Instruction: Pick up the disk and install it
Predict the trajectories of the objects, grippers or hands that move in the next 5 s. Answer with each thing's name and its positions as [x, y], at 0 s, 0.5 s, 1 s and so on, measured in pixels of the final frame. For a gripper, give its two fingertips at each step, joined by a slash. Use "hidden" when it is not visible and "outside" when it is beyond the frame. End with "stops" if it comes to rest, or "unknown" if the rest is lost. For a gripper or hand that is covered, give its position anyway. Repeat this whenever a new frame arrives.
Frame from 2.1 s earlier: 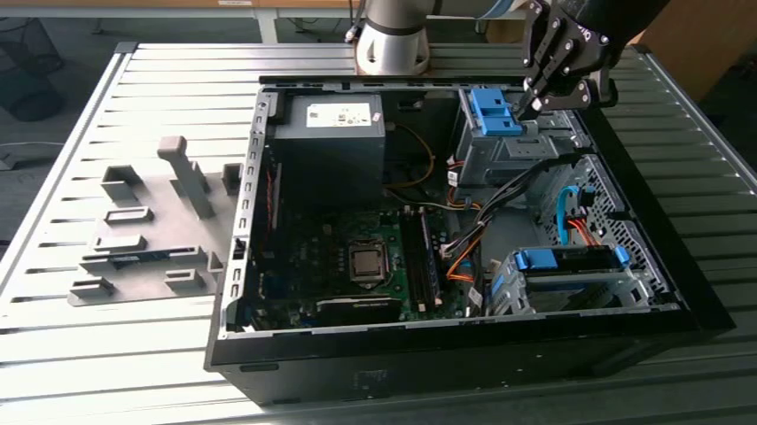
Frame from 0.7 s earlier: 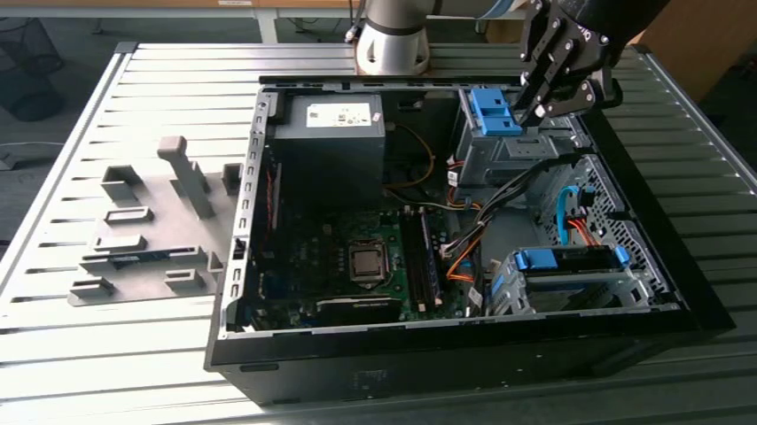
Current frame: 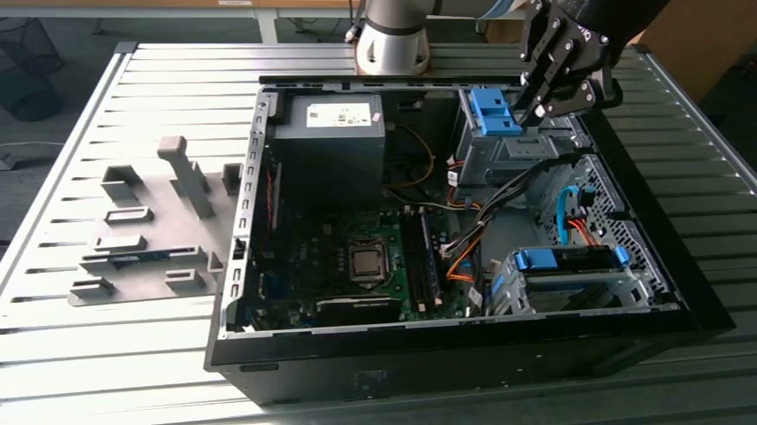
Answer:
gripper: [521, 107]/[528, 122] [523, 105]/[530, 120] [527, 106]/[535, 121] [530, 106]/[536, 120] [532, 106]/[538, 120] [535, 106]/[539, 120] [535, 106]/[539, 120] [535, 106]/[539, 121] [538, 113]/[542, 127] [538, 112]/[543, 126] [542, 108]/[547, 122]

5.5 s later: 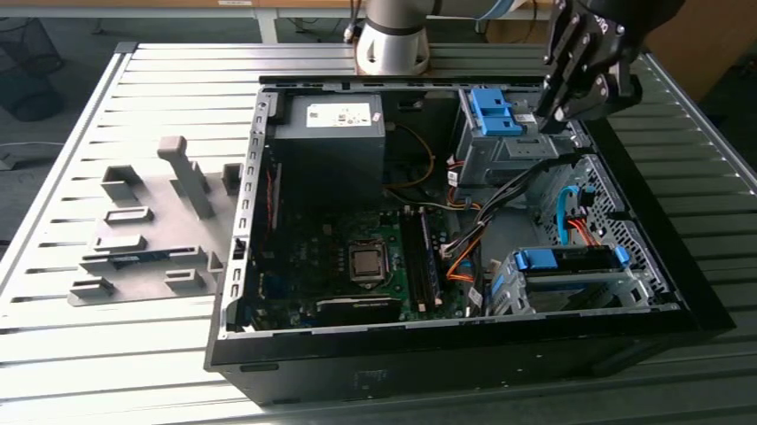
gripper: [545, 115]/[550, 129] [549, 121]/[554, 136] [556, 121]/[561, 136] [558, 123]/[564, 138] [561, 128]/[567, 144] [566, 139]/[573, 153] [567, 141]/[574, 156] [572, 150]/[580, 165] [577, 151]/[586, 166] [581, 156]/[590, 170] [585, 164]/[595, 177]

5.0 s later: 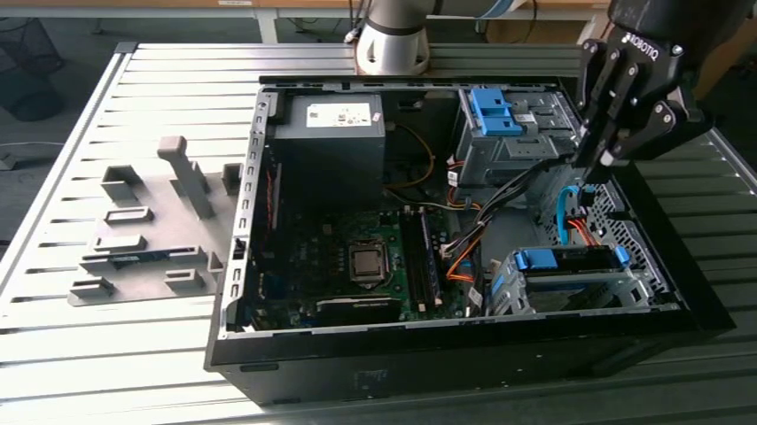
gripper: [585, 164]/[595, 177] [583, 168]/[593, 182] [583, 173]/[593, 187] [583, 177]/[593, 190] [581, 180]/[591, 193] [580, 181]/[590, 194] [580, 182]/[589, 196] [579, 185]/[588, 198] [582, 192]/[585, 196] [581, 192]/[584, 196] [575, 186]/[578, 190]

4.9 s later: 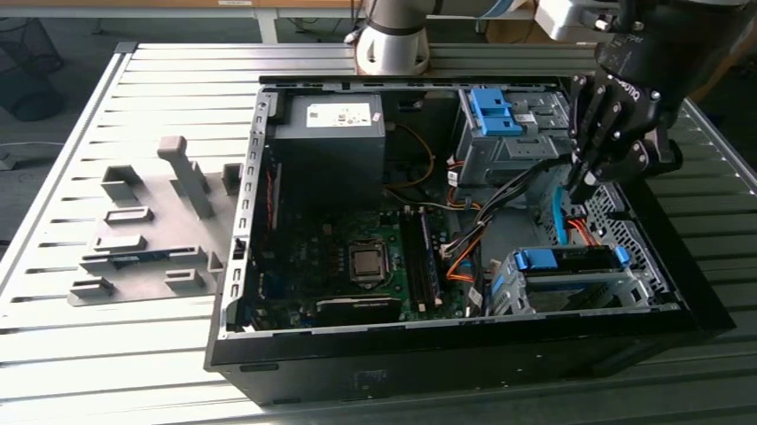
gripper: [576, 187]/[579, 191] [574, 185]/[577, 189] [575, 186]/[577, 191] [576, 192]/[578, 197] [572, 188]/[574, 193] [573, 197]/[575, 202] [571, 200]/[573, 205] [571, 202]/[574, 207] [573, 209]/[575, 214] [575, 216]/[577, 222] [576, 222]/[579, 228]

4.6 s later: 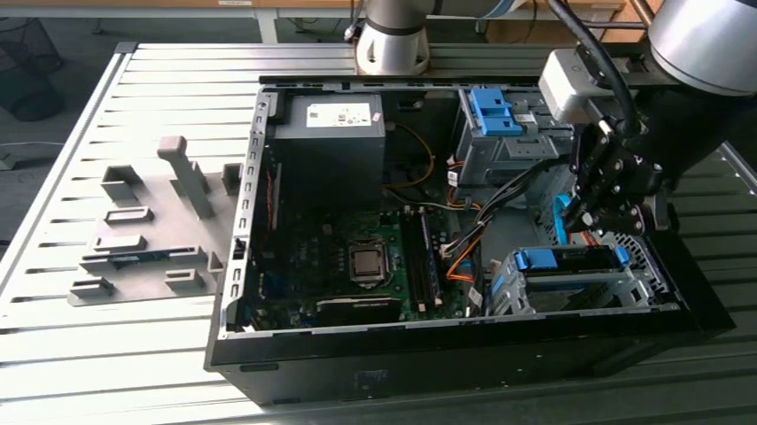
gripper: [576, 218]/[578, 223] [576, 223]/[579, 228] [576, 223]/[579, 229] [576, 228]/[578, 233] [575, 232]/[577, 237] [576, 235]/[578, 241] stops

